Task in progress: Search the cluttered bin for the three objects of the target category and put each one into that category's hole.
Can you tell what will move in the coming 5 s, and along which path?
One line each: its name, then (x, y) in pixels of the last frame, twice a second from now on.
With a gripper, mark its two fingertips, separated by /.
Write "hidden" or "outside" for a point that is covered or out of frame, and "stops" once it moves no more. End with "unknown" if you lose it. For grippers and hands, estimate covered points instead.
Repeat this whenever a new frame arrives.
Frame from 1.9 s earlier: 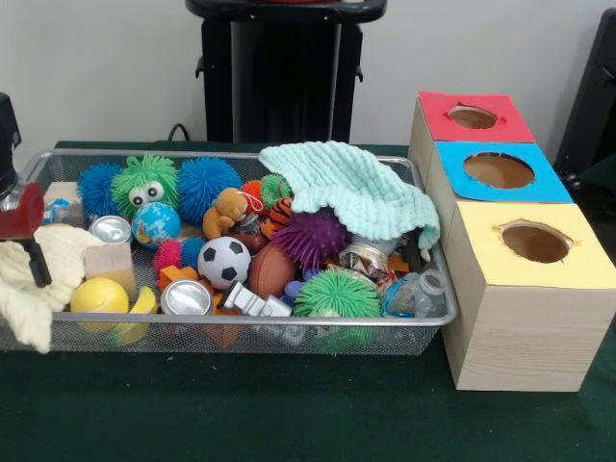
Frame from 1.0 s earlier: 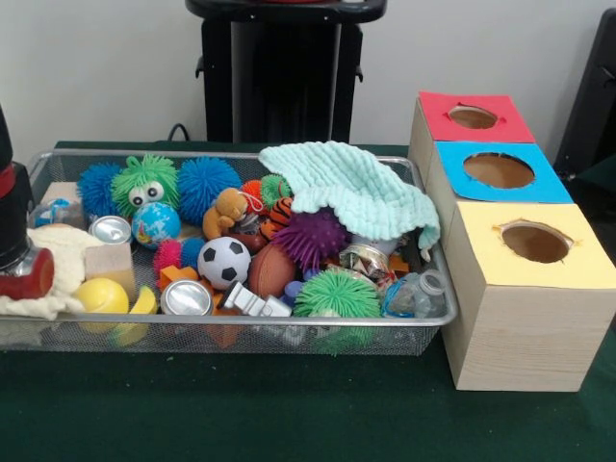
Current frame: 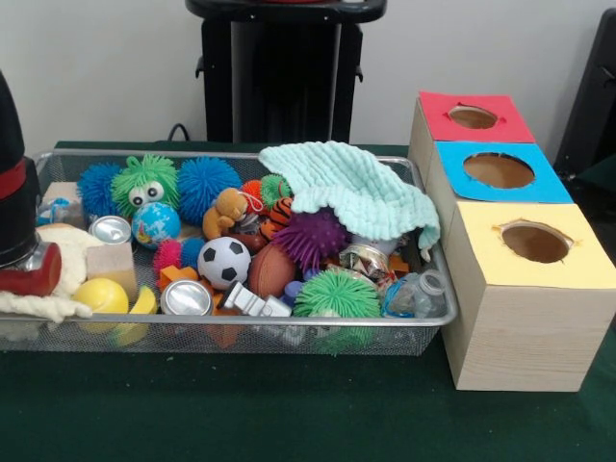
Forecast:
cream cloth: (40, 277) (43, 285) (55, 276) (91, 226) (133, 189) (181, 185) (225, 177) (262, 161) (297, 134) (317, 109) (317, 103)
gripper: (26, 342)/(20, 342) (41, 317)/(34, 317) (61, 282)/(53, 283) (91, 211)/(83, 211) (131, 175)/(124, 175) (176, 173)/(170, 173) (232, 168)/(226, 168) (280, 149)/(274, 149) (313, 122)/(307, 122) (336, 85)/(330, 85) (324, 87)/(319, 86)

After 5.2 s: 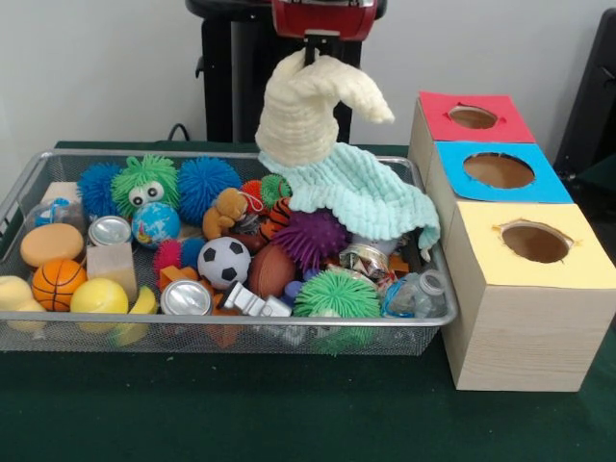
cream cloth: (311, 106) (303, 114) (283, 131) (233, 155) (177, 177) (149, 194) (136, 223) (133, 232) stops
gripper: (319, 92)/(313, 92) (309, 99)/(303, 99) (295, 116)/(289, 115) (240, 140)/(234, 140) (167, 164)/(161, 163) (145, 180)/(139, 179) (155, 202)/(120, 198) (172, 212)/(136, 208) (262, 223)/(225, 222) (320, 221)/(283, 221) (333, 220)/(298, 218)

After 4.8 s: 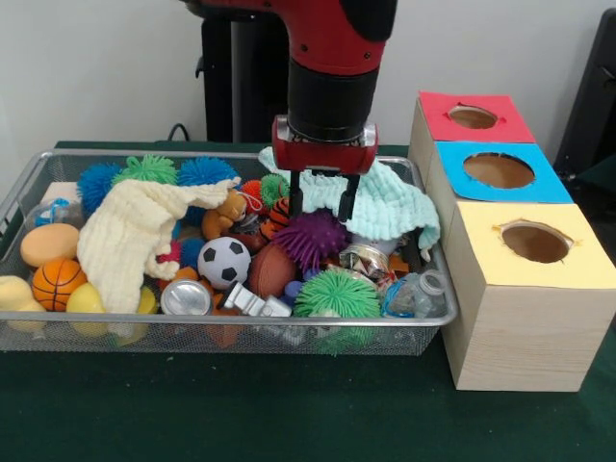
gripper: (331, 219)/(295, 218) (333, 223)/(299, 219) (329, 233)/(295, 228) (328, 254)/(294, 248) (338, 252)/(303, 245) (369, 267)/(333, 258) (403, 289)/(366, 278) (397, 302)/(360, 291) (365, 321)/(328, 309) (259, 317)/(224, 302) (172, 306)/(139, 289)

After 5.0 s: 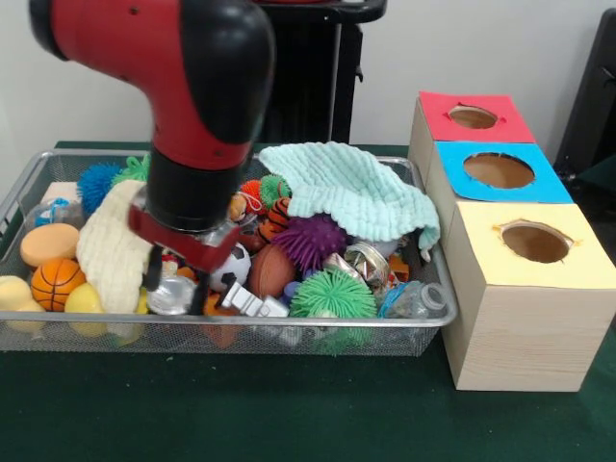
dark soda can with silver end: (174, 307) (179, 306) (194, 307) (198, 309) stops
gripper: (177, 307)/(144, 289) (180, 309)/(146, 293) (207, 309)/(172, 294) (243, 296)/(208, 282) (280, 286)/(245, 274) (299, 286)/(263, 274) (333, 285)/(297, 275) (340, 286)/(304, 276) (347, 294)/(311, 285) (371, 290)/(336, 282) (377, 281)/(342, 274)

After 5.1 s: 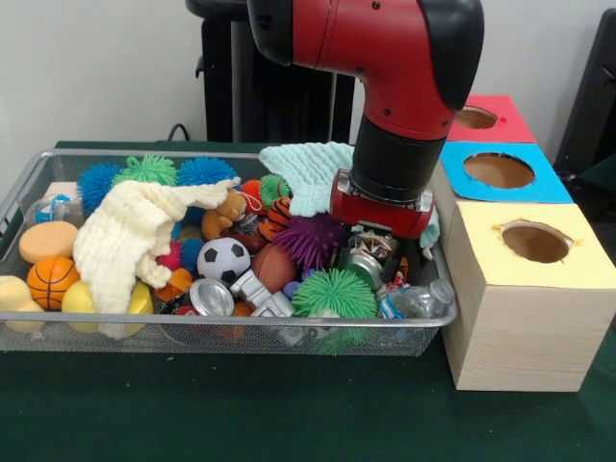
crushed metal can: (367, 260) (358, 254) (363, 254) (354, 254) (357, 259) (356, 266) (361, 267) (372, 270) (376, 271) (370, 269) (368, 269)
gripper: (375, 279)/(340, 271) (369, 264)/(334, 256) (376, 263)/(341, 256) (360, 256)/(351, 254) (335, 247)/(335, 247) (322, 236)/(322, 236) (343, 240)/(343, 240) (373, 244)/(373, 244) (379, 243)/(379, 243) (392, 226)/(392, 226) (403, 224)/(403, 224)

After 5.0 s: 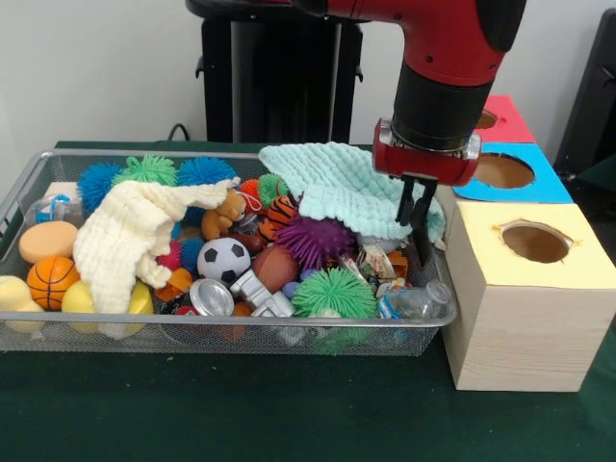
gripper: (403, 224)/(403, 224) (409, 247)/(409, 247) (402, 269)/(402, 269) (393, 289)/(393, 289) (391, 297)/(391, 297) (389, 297)/(389, 297) (380, 296)/(354, 290) (347, 301)/(311, 293) (351, 303)/(315, 294) (379, 296)/(343, 290) (383, 297)/(346, 292)

